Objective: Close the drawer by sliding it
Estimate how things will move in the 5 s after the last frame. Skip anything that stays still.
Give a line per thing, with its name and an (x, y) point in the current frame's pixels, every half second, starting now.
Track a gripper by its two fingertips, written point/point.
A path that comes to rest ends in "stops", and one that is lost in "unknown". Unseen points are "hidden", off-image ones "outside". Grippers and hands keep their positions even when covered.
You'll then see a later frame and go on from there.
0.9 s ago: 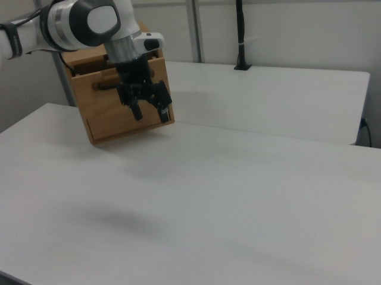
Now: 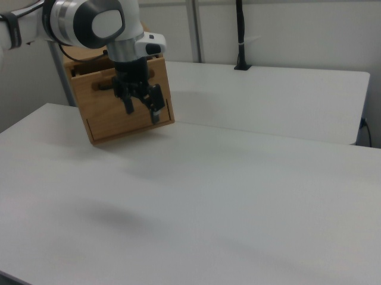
gripper: (155, 122)/(132, 113) (141, 104)/(128, 82) (140, 101)/(132, 78) (143, 108)/(137, 94) (146, 112)/(136, 104) (149, 117)/(136, 115) (137, 120)/(131, 120) (133, 110)/(132, 110) (132, 95)/(132, 95) (131, 91)/(131, 91) (130, 85)/(130, 85)

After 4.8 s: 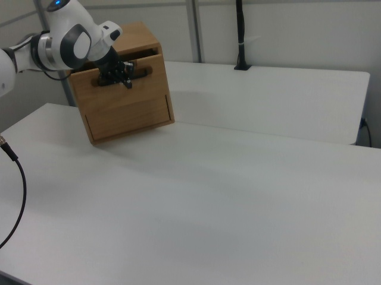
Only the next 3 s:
wooden drawer with dark handle: (120, 84) (119, 81) (119, 78) stops
gripper: (131, 87)/(131, 87) (129, 82)/(128, 82) (128, 78)/(128, 78) (128, 78)/(127, 78) (129, 80)/(128, 80) (133, 94)/(125, 93) (138, 116)/(109, 107)

